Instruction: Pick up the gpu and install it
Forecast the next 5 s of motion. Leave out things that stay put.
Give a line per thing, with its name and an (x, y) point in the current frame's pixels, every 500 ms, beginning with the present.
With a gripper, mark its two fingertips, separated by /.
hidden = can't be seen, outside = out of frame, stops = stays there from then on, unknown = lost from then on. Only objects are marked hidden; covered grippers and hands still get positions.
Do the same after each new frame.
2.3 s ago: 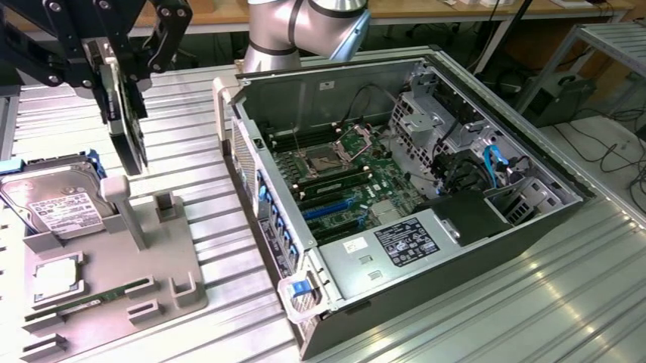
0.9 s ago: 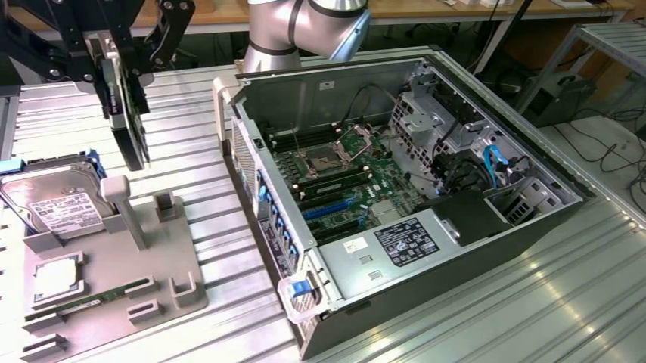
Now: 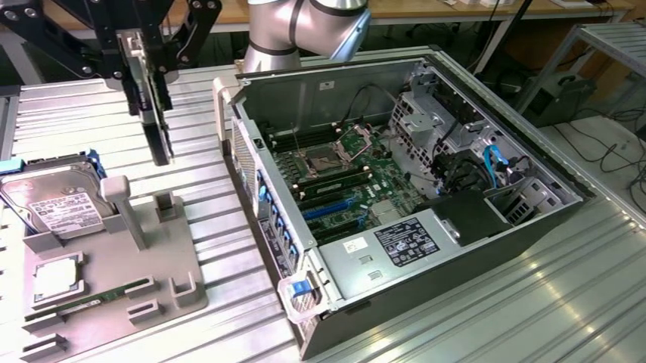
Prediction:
graphics card with black fan: (147, 98) (159, 96) (170, 94) (180, 94) (190, 93) (203, 91) (215, 90) (227, 89) (239, 87) (249, 86) (259, 86)
gripper: (163, 104)/(141, 108) (173, 103)/(151, 106) (182, 101)/(161, 105) (191, 100)/(170, 104) (199, 99)/(179, 102) (212, 97)/(192, 101) (224, 96)/(205, 99) (232, 95)/(213, 98) (241, 93)/(223, 96) (250, 92)/(232, 95) (258, 91)/(241, 94)

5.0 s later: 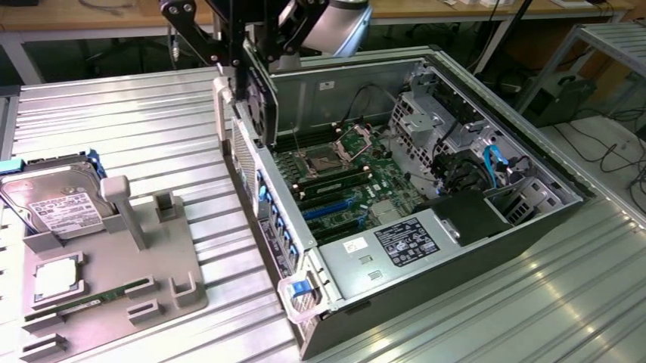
graphics card with black fan: (259, 86) (269, 84) (279, 83) (289, 81) (298, 80) (307, 79) (316, 78) (325, 77) (335, 76) (346, 74) (356, 73)
gripper: (258, 91)/(241, 94) (268, 90)/(251, 92) (277, 88)/(260, 91) (287, 87)/(271, 90) (296, 86)/(280, 88) (304, 85)/(289, 87) (313, 83)/(298, 86) (322, 82)/(307, 85) (330, 81)/(316, 83) (339, 80)/(325, 82) (352, 78)/(338, 80)

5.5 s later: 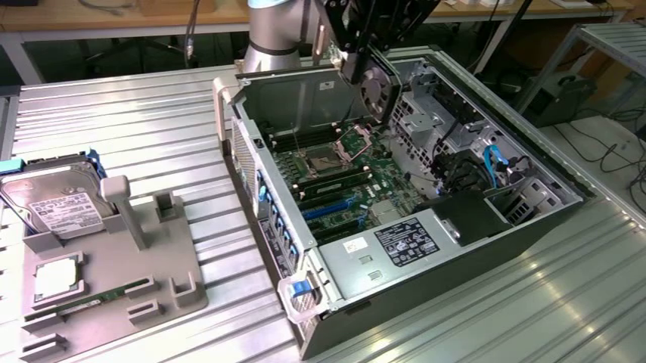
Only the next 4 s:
graphics card with black fan: (367, 72) (374, 70) (381, 69) (388, 68) (394, 67) (400, 65) (408, 64) (415, 63) (421, 62)
gripper: (365, 76)/(351, 78) (373, 75)/(360, 77) (380, 74)/(367, 76) (387, 73)/(374, 75) (393, 72)/(381, 74) (399, 71)/(387, 73) (406, 70)/(395, 72) (413, 69)/(402, 71) (421, 68)/(410, 70)

